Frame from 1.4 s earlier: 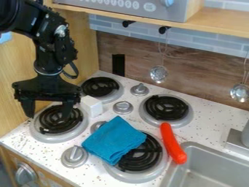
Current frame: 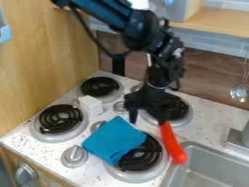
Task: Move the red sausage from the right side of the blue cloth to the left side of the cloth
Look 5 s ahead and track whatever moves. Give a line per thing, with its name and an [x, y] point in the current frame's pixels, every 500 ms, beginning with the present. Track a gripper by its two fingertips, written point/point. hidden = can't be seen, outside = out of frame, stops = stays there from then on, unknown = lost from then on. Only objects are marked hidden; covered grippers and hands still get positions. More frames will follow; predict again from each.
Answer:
red sausage: [172, 143] [172, 143] [172, 143] [170, 143] [167, 143] [163, 143] [137, 126] [101, 114] [79, 116] [73, 122] [79, 130]
black robot gripper: [133, 124]/[162, 125] [140, 131]/[166, 129] [147, 138]/[171, 133] [150, 141]/[172, 136] [150, 142]/[170, 138] [150, 143]/[169, 139] [129, 125]/[147, 127] [98, 112]/[113, 119] [77, 112]/[90, 121] [72, 116]/[84, 127] [78, 124]/[90, 134]

